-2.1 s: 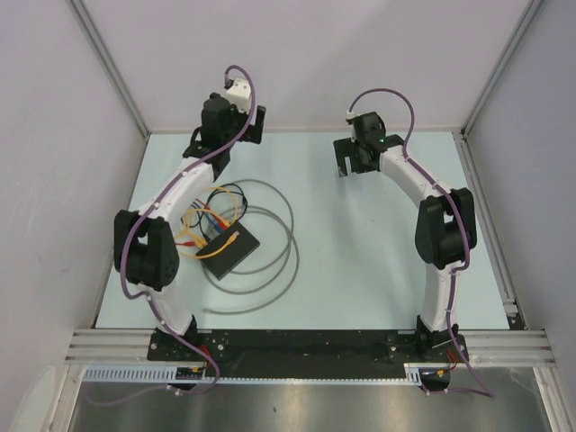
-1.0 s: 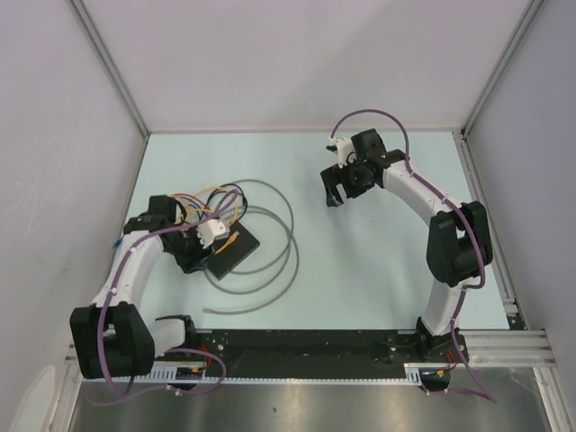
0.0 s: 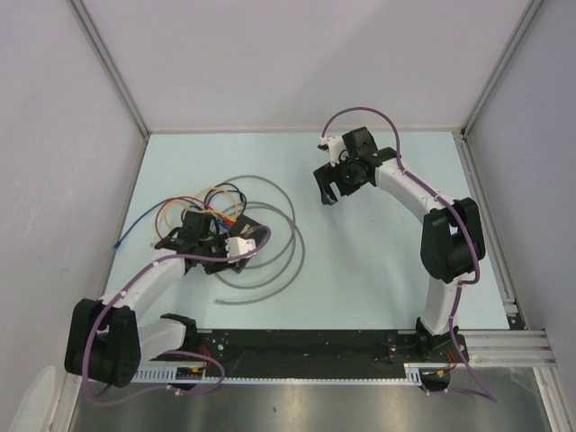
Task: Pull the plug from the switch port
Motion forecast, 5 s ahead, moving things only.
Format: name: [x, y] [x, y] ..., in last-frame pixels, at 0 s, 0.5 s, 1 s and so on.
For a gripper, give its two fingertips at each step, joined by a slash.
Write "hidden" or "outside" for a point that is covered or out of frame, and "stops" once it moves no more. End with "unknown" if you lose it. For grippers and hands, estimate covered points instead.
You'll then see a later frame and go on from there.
black network switch: [240, 240] [253, 232] [253, 232] [253, 232] [253, 232] [268, 233] [287, 235] stops
coiled grey cable: [263, 240] [269, 232] [269, 232] [269, 232] [269, 232] [277, 232] [288, 231] stops
yellow ethernet cable: [212, 230] [225, 232] [225, 233] [225, 233] [225, 233] [241, 233] [261, 234] stops
red ethernet cable: [185, 220] [189, 227] [190, 229] [190, 229] [190, 229] [205, 229] [224, 229] stops
blue ethernet cable: [169, 213] [171, 217] [172, 220] [172, 220] [172, 220] [186, 219] [205, 216] stops
black ethernet cable: [217, 209] [215, 208] [215, 208] [215, 208] [215, 208] [226, 209] [241, 211] stops
yellow ethernet cable: [203, 213] [205, 218] [205, 219] [205, 219] [206, 219] [219, 219] [238, 220] stops
yellow ethernet cable: [186, 233] [197, 240] [197, 240] [197, 240] [197, 240] [211, 240] [229, 239] stops
robot's left gripper: [225, 252]/[227, 265] [255, 242]/[257, 255] [237, 210]/[248, 223] [235, 225]/[239, 226] [237, 227]/[242, 227] [254, 231]/[258, 232] [271, 227]/[279, 230] [257, 190]/[265, 193] [266, 231]/[270, 233] [280, 235]/[284, 237] [266, 241]/[268, 242]
robot's right gripper: [323, 201]/[342, 189] [327, 204]/[347, 191] [320, 196]/[339, 184] [294, 196]/[302, 190] [297, 207]/[306, 199] [299, 211]/[309, 204] [313, 205]/[323, 199] [308, 213]/[311, 211] [303, 225]/[306, 224] [306, 225]/[313, 223] [302, 221]/[306, 220]

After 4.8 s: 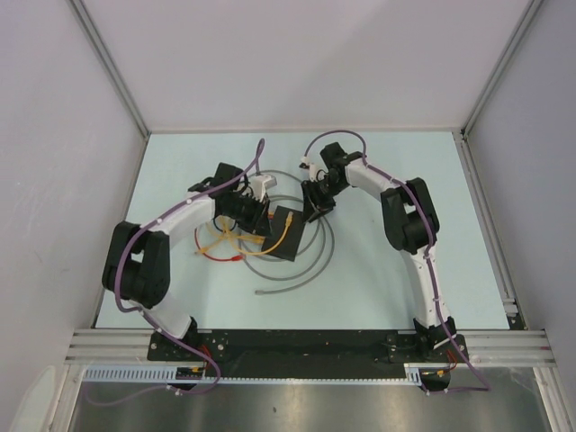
black network switch: [284, 233] [284, 233] [299, 226] stops
yellow ethernet cable: [259, 234] [261, 236] [271, 236] stops
red ethernet cable: [222, 230] [222, 230] [235, 246] stops
blue ethernet cable: [203, 217] [203, 217] [203, 230] stops
yellow ethernet cable: [228, 239] [228, 239] [243, 246] stops
robot's left gripper: [270, 234]/[272, 235] [263, 248]/[265, 250] [287, 250]/[289, 252] [261, 204]/[268, 208] [267, 194]/[273, 195] [268, 200]/[274, 201] [270, 210]/[275, 210] [273, 212]/[277, 212] stops
robot's right gripper: [302, 221]/[307, 221] [301, 220]/[306, 220] [304, 206]/[308, 206] [312, 193]/[320, 190] [298, 195]/[298, 195] [296, 206]/[296, 206] stops

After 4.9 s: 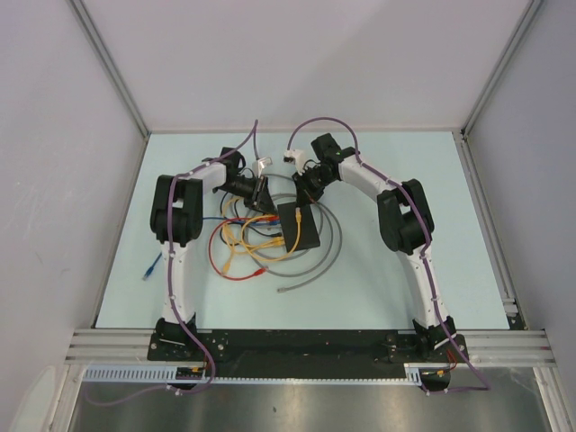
yellow ethernet cable: [270, 237] [270, 237] [270, 237] [270, 238] [269, 241] [269, 243] [269, 243] [269, 243] [267, 243] [265, 247] [255, 239]
red ethernet cable: [236, 247] [236, 247] [236, 247] [236, 248] [236, 252] [237, 255] stops
blue ethernet cable: [203, 230] [203, 230] [203, 230] [203, 232] [202, 235] [200, 239] stops
yellow ethernet cable: [245, 228] [245, 228] [245, 228] [244, 229] [243, 232] [243, 236] [242, 237] [242, 237] [241, 237] stops
robot's left gripper: [276, 214]/[278, 214] [276, 214]/[277, 214] [276, 214]/[277, 213] [276, 217]/[276, 217] [274, 221]/[274, 220] [272, 222]/[273, 222] [273, 221]/[273, 221] [273, 220]/[274, 220] [270, 219]/[271, 219] [261, 223]/[261, 223] [261, 191]/[261, 191]

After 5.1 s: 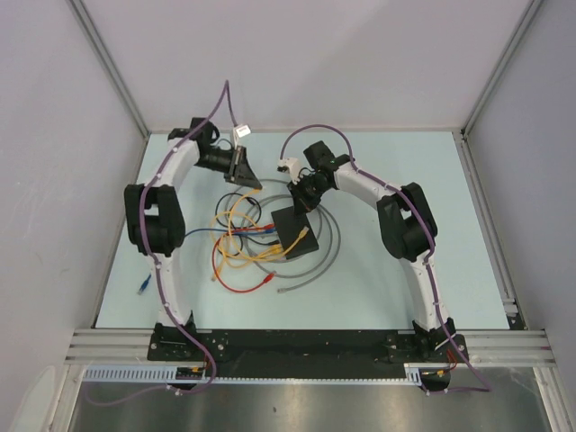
yellow ethernet cable: [254, 239] [209, 195] [200, 186] [216, 203] stops
robot's left gripper: [260, 187]/[260, 187] [191, 120]/[191, 120] [173, 140]/[183, 138] [218, 142]/[227, 141] [266, 195]/[270, 194] [270, 202]/[274, 201] [268, 214]/[272, 213] [271, 224]/[274, 223] stops

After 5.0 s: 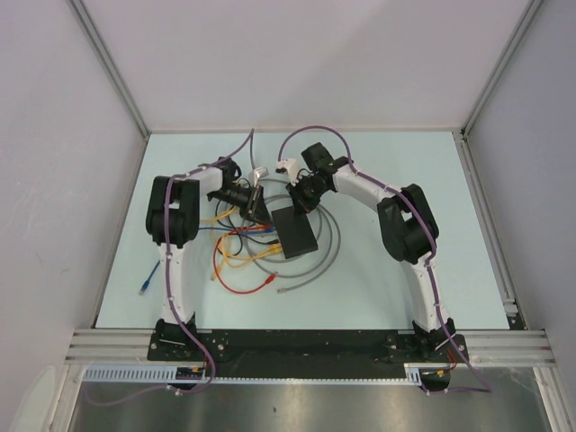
red ethernet cable: [238, 259] [238, 259] [238, 260] [238, 261] [223, 232] [199, 220] [177, 215] [182, 216] stops
robot's left gripper: [272, 225]/[272, 225] [270, 225]/[271, 225] [267, 226]/[268, 225] [263, 224]/[264, 224] [242, 181]/[242, 181] [188, 148]/[188, 148] [188, 157]/[200, 167] [240, 157]/[250, 163] [266, 210]/[272, 211] [265, 226]/[270, 227] [269, 230]/[272, 230]

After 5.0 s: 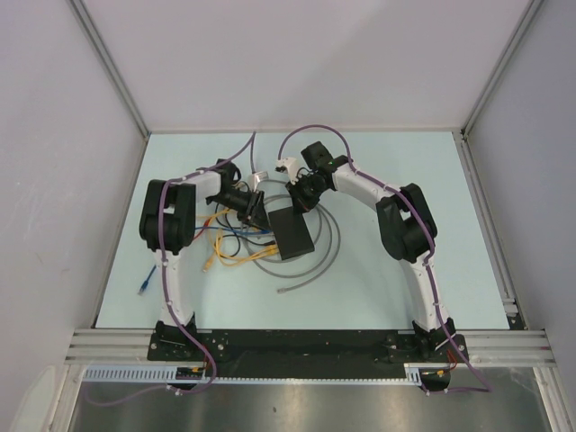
blue ethernet cable: [196, 241] [196, 241] [196, 241] [195, 240] [192, 238] [187, 216] [180, 193] hidden hidden hidden hidden
robot's left gripper: [269, 230]/[272, 230] [269, 229]/[270, 229] [270, 229]/[271, 229] [269, 230]/[269, 230] [264, 231]/[265, 231] [256, 202]/[257, 202] [219, 163]/[228, 168] [257, 191]/[264, 194] [268, 220]/[273, 221] [268, 230]/[272, 231] [270, 235]/[271, 235]

